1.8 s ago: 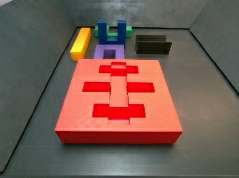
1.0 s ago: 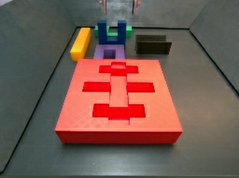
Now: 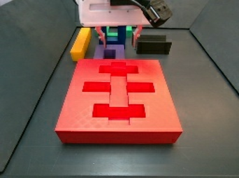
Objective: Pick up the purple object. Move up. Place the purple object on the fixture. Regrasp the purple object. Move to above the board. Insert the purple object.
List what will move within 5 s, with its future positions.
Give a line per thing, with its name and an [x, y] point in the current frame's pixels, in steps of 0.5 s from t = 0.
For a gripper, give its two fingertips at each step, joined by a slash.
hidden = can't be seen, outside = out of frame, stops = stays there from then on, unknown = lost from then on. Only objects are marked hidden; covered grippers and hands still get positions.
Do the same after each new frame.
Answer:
purple U-shaped block: [109, 55] [109, 55] [109, 55] [110, 55] [110, 55] [110, 54] [110, 54] [110, 54] [111, 39] [121, 25] [131, 11]
gripper: [132, 45]/[106, 46] [140, 52]/[115, 53] [136, 57]/[111, 57] [134, 61]/[110, 61] [127, 62]/[116, 62] [127, 61]/[116, 61] [127, 60]/[116, 60] [127, 60]/[116, 60] [127, 48]/[115, 48] [134, 40]/[121, 40] [153, 19]/[139, 19]

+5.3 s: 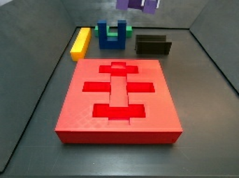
purple U-shaped block: [137, 3] [145, 1] [152, 6] [152, 10] [155, 15] [157, 21] [155, 29] [154, 34] [155, 37] [155, 38] [155, 39]
gripper: [156, 7]/[142, 5] [164, 4]/[150, 2] [171, 4]/[158, 4] [170, 2]/[158, 3] [169, 6]/[157, 6] [175, 13]/[163, 14] [171, 23]/[159, 23] [173, 25]/[161, 26] [172, 30]/[161, 31] [179, 29]/[155, 31] [180, 27]/[156, 27]

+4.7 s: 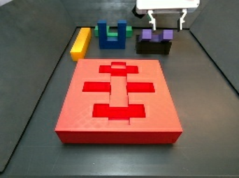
gripper: [180, 29]/[155, 31] [179, 27]/[155, 27] [179, 25]/[154, 28] [181, 12]/[154, 21] [185, 9]/[157, 14] [190, 8]/[163, 13] [189, 23]/[163, 22] [187, 26]/[162, 25] [183, 32]/[158, 32] [177, 35]/[154, 36] [175, 36]/[153, 37]

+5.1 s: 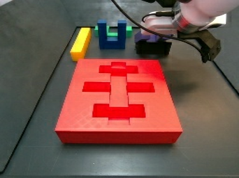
purple U-shaped block: [152, 37] [153, 37] [153, 37] [156, 20] [159, 4] hidden hidden hidden hidden [102, 1] [103, 15]
gripper: [171, 37]/[157, 37] [169, 37]/[159, 38] [169, 36]/[159, 36] [170, 36]/[160, 37] [179, 3]/[168, 3] outside outside outside outside outside outside

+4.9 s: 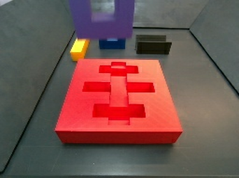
purple U-shaped block: [102, 10] [103, 34] [113, 62] [121, 76] [123, 84] [123, 87] [121, 87] [119, 93] [118, 96] [118, 99] [119, 109]
gripper: outside [138, 21]/[114, 23] [151, 50]/[125, 52] [159, 65]/[134, 67] [157, 76]/[133, 77] [156, 78]/[133, 79] [154, 79]/[131, 79] [150, 87]/[128, 87] [150, 88]/[127, 88] [149, 92]/[127, 92] [148, 103]/[128, 103]

